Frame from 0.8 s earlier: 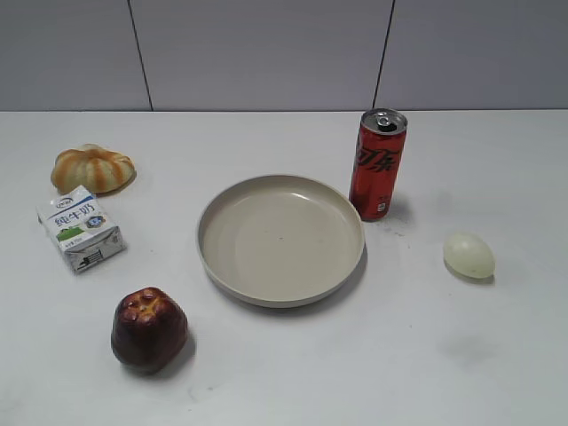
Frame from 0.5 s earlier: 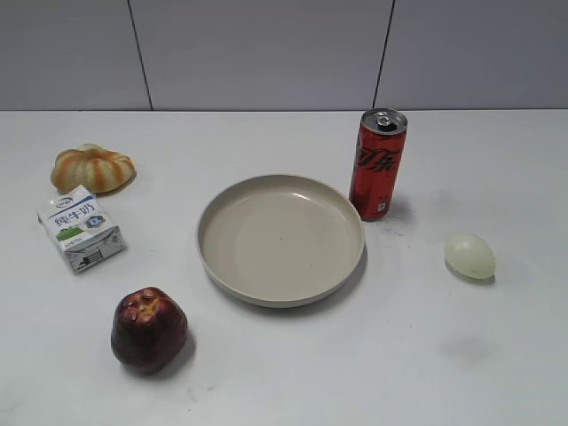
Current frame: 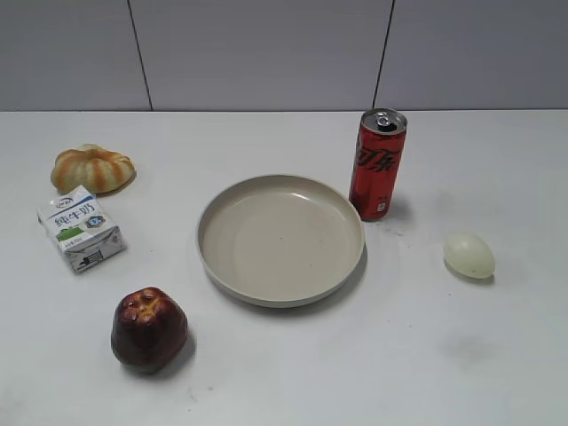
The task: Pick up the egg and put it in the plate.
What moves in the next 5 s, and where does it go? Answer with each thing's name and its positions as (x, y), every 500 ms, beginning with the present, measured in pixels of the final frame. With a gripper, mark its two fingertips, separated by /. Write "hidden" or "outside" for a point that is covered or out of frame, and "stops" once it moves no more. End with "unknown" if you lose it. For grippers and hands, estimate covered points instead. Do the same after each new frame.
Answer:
pale egg: (470, 256) (470, 256) (470, 256) (470, 256) (470, 256) (470, 257) (475, 242) hidden (267, 214) (265, 233) (266, 230)
robot's right gripper: outside outside (529, 209)/outside (455, 247)/(486, 224) (444, 260)/(474, 236) (448, 270)/(477, 251) (454, 258)/(480, 242) (303, 202)/(327, 176) (245, 220)/(269, 200) (237, 219)/(267, 195) (283, 48)/(322, 34)

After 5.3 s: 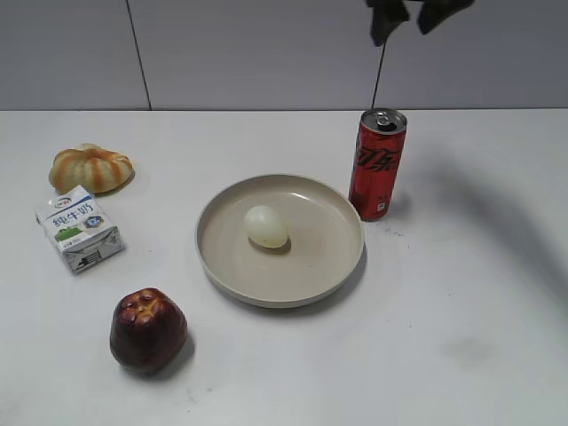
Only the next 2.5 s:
robot's right gripper: (385, 36)/(425, 28) (532, 18)/outside outside outside outside outside

